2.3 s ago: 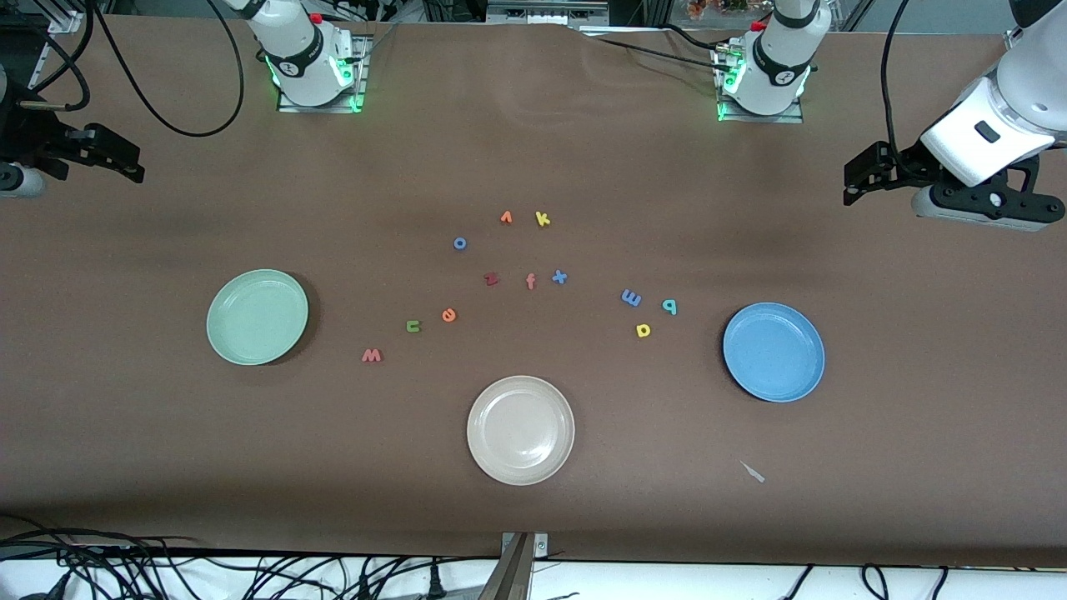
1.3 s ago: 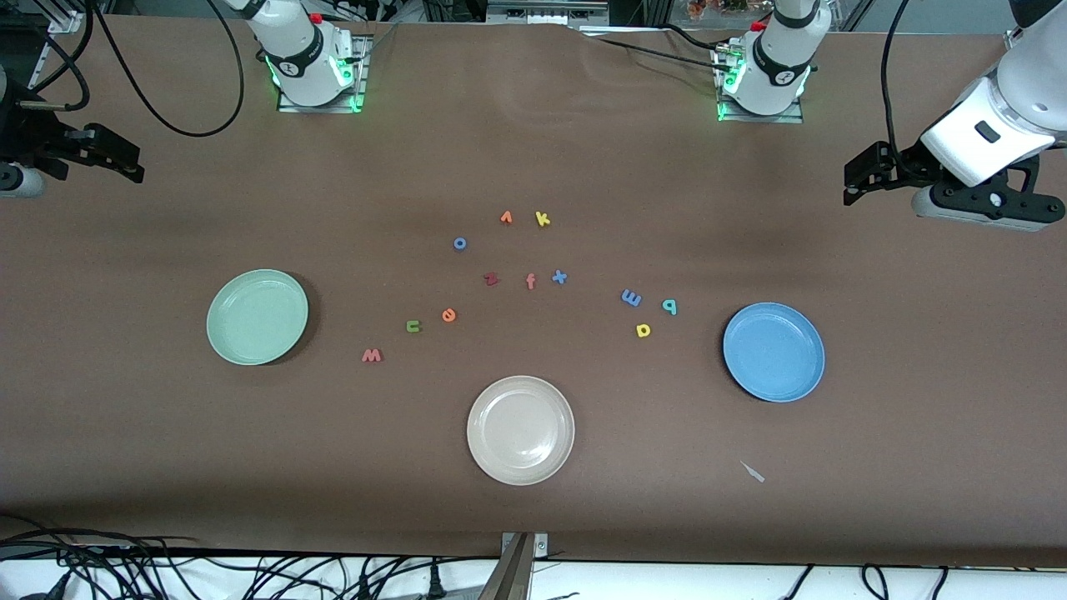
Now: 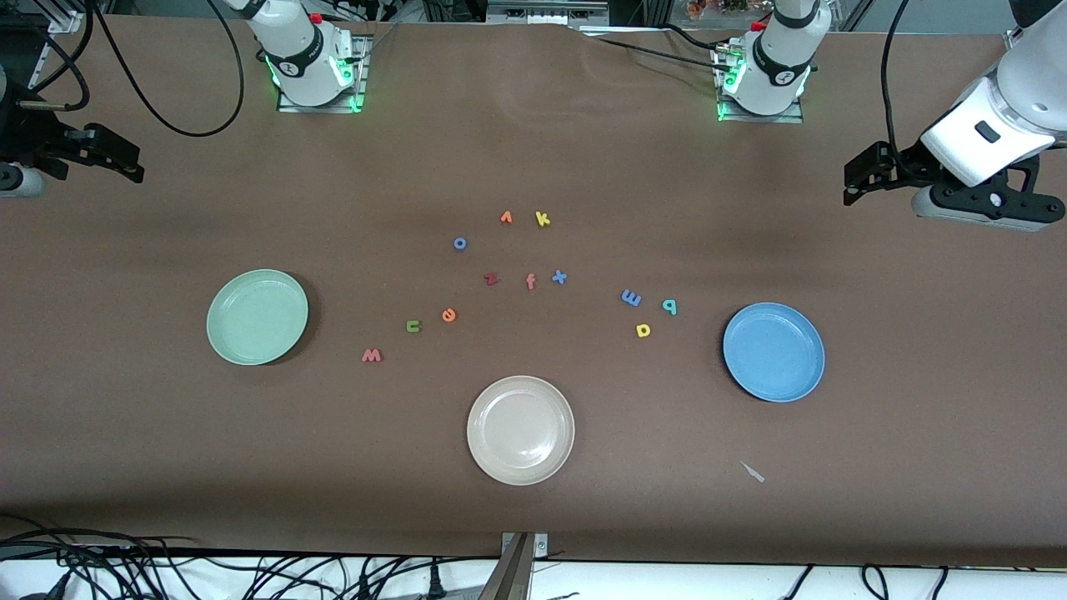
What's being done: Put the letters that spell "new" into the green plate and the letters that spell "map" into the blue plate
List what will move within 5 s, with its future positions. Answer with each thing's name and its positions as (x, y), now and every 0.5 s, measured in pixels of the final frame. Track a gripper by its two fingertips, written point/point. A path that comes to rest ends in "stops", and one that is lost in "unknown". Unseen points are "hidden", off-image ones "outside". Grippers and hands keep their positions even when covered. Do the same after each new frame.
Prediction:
robot's left gripper: (848, 199)/(915, 209) (848, 199)/(915, 209) (848, 199)/(915, 209) (850, 199)/(916, 209) (849, 199)/(916, 209) (849, 199)/(916, 209) (848, 199)/(915, 209) (846, 198)/(913, 209) (846, 198)/(913, 209) (845, 199)/(911, 210) (829, 213)/(891, 223)
robot's right gripper: (69, 174)/(138, 177) (69, 174)/(138, 177) (69, 174)/(138, 177) (69, 174)/(138, 177) (69, 174)/(138, 177) (69, 174)/(138, 177) (69, 174)/(138, 177) (69, 175)/(138, 177) (69, 177)/(138, 180) (70, 178)/(139, 181) (127, 227)/(188, 227)

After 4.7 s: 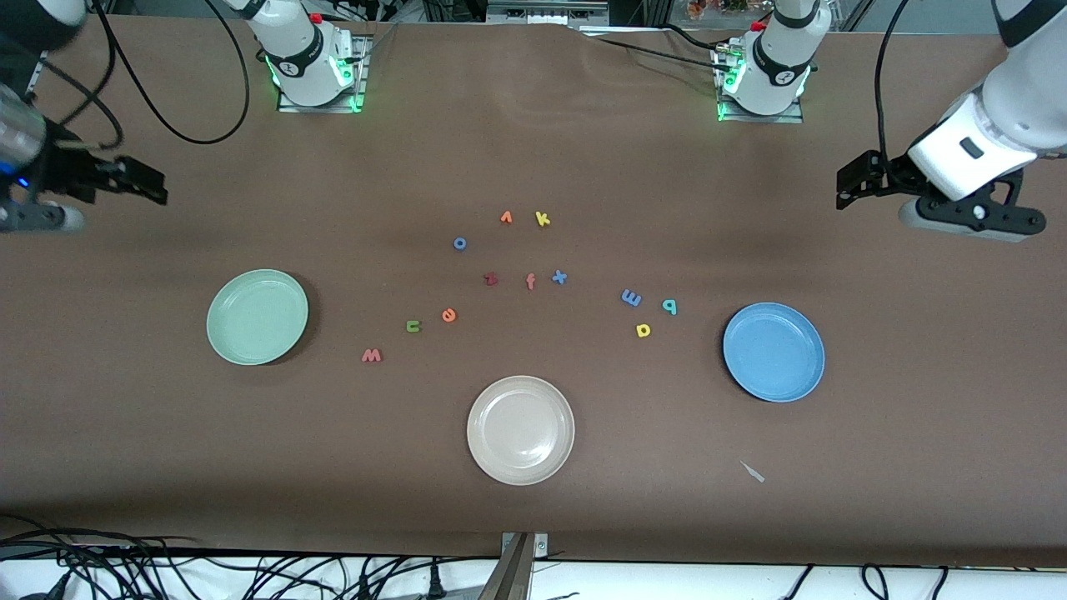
robot's left gripper: (840, 204)/(905, 214) (821, 222)/(882, 226) (764, 280)/(814, 261) (652, 313)/(685, 282) (613, 314)/(627, 293) (613, 309)/(627, 289) (617, 304)/(630, 285) (619, 305)/(629, 288) (621, 303)/(627, 293) (678, 313)/(687, 304) (760, 335)/(770, 328)
robot's right gripper: (98, 200)/(163, 201) (162, 248)/(220, 246) (273, 308)/(323, 306) (345, 332)/(391, 333) (378, 339)/(422, 339) (394, 333)/(433, 333) (402, 332)/(425, 332) (406, 331)/(419, 331) (345, 329)/(358, 328) (277, 324)/(290, 325) (267, 324)/(301, 328)

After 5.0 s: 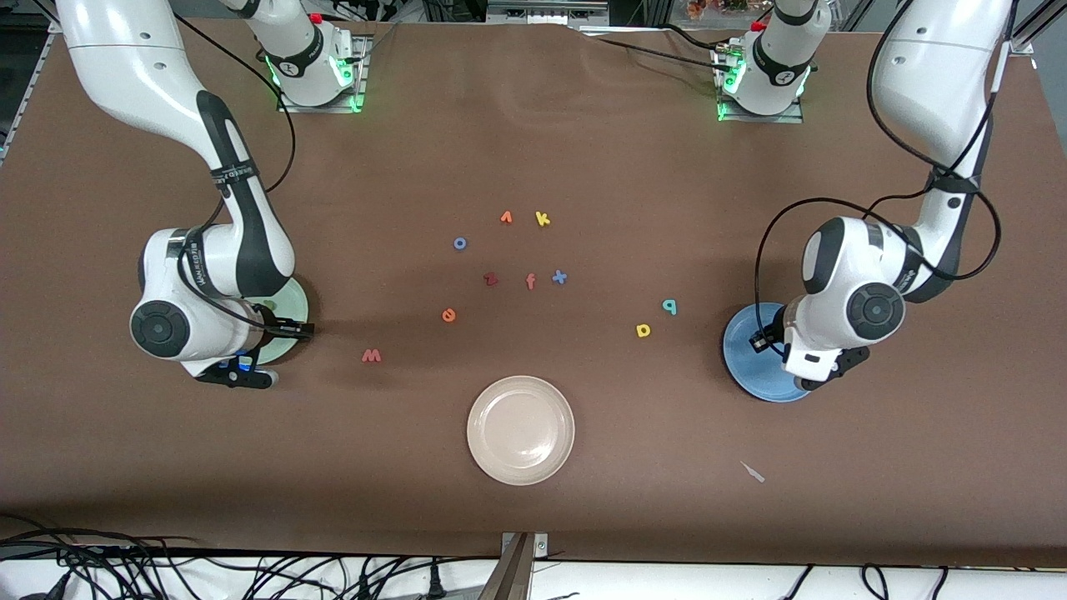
robot's left gripper: (759, 334)/(770, 328) (744, 342)/(766, 329) (724, 329)/(764, 308) (655, 305)/(695, 289) (638, 291)/(674, 287) (648, 297)/(680, 297) (654, 300)/(673, 300) (665, 303)/(678, 302) (733, 319)/(747, 320) (791, 336)/(805, 337) (766, 335)/(799, 339)
robot's right gripper: (266, 323)/(303, 328) (317, 325)/(360, 340) (387, 320)/(424, 342) (435, 311)/(469, 332) (440, 312)/(461, 325) (445, 315)/(456, 322) (445, 316)/(456, 322) (446, 317)/(457, 324) (402, 318)/(415, 323) (317, 307)/(331, 310) (270, 306)/(283, 307)

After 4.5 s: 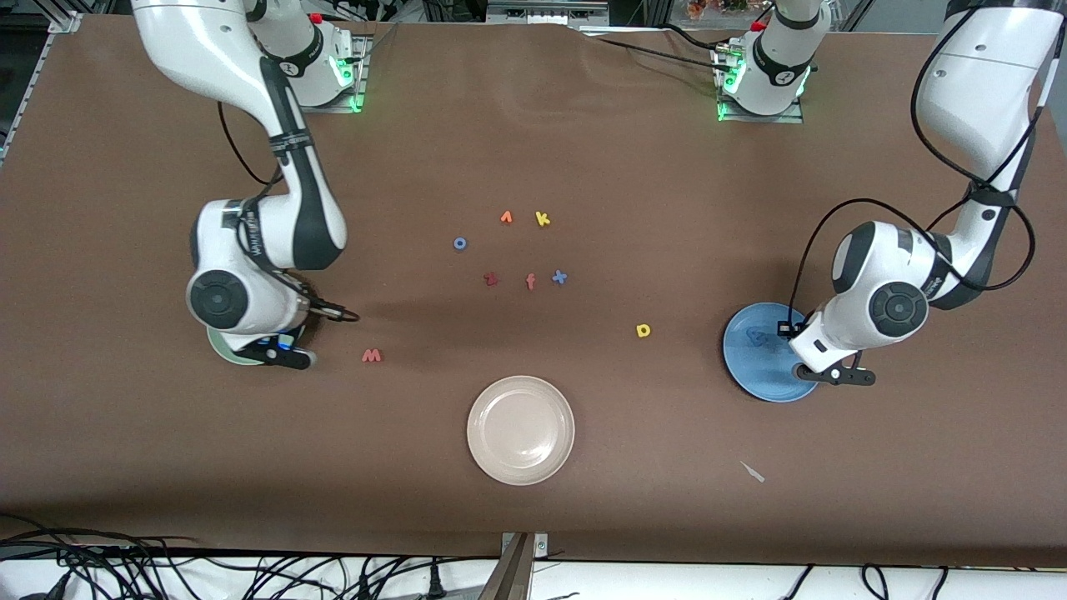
robot's left gripper: (790, 336)/(804, 337) (764, 335)/(798, 339) (691, 319)/(737, 321) (624, 319)/(668, 319) (631, 332)/(661, 330) (630, 335)/(655, 331) (634, 332)/(650, 330) (650, 330)/(663, 328) (725, 350)/(739, 351) (752, 356)/(766, 358) (740, 358)/(771, 362)
robot's right gripper: (314, 306)/(328, 309) (269, 306)/(283, 307) (253, 309)/(294, 305) (301, 319)/(340, 295) (325, 343)/(353, 307) (350, 364)/(368, 322) (357, 373)/(368, 332) (367, 374)/(374, 341) (371, 367)/(374, 355) (354, 360)/(356, 347) (270, 334)/(276, 322)

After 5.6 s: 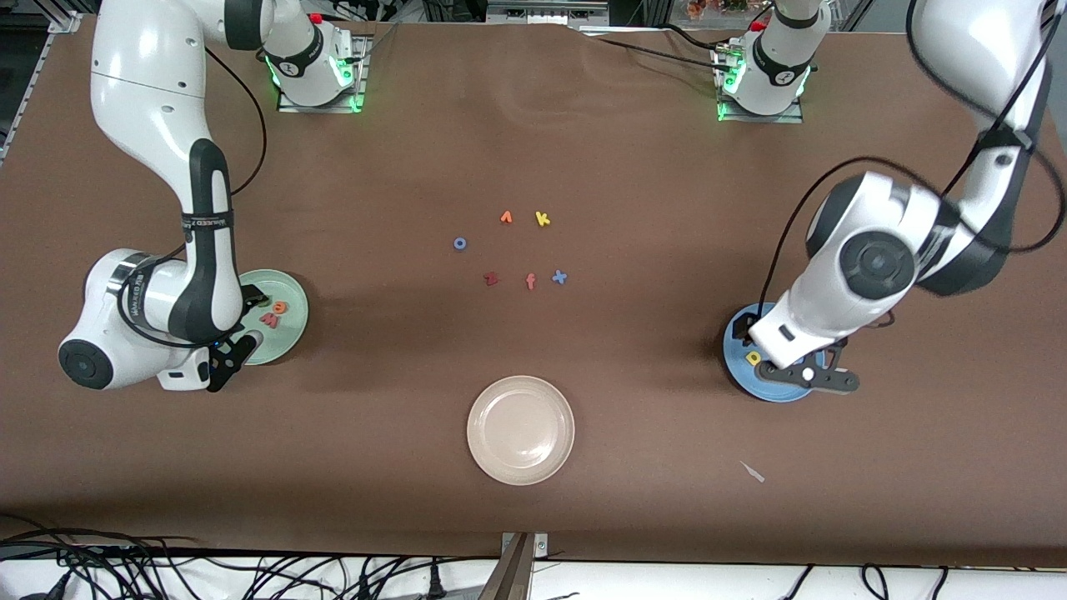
robot's left gripper: (747, 340)/(802, 347) (807, 291)/(874, 295) (848, 264)/(913, 263) (864, 235)/(928, 235) (852, 228)/(916, 229) (850, 223)/(914, 225) (849, 215)/(913, 216) stops
robot's right gripper: (241, 323)/(262, 298) (254, 323)/(290, 297) (279, 306)/(321, 286) (286, 278)/(337, 267) (248, 236)/(308, 234) (131, 203)/(196, 210) (82, 193)/(145, 198) (86, 173)/(150, 177) (88, 181)/(152, 186) (90, 181)/(153, 186) (81, 181)/(144, 186)

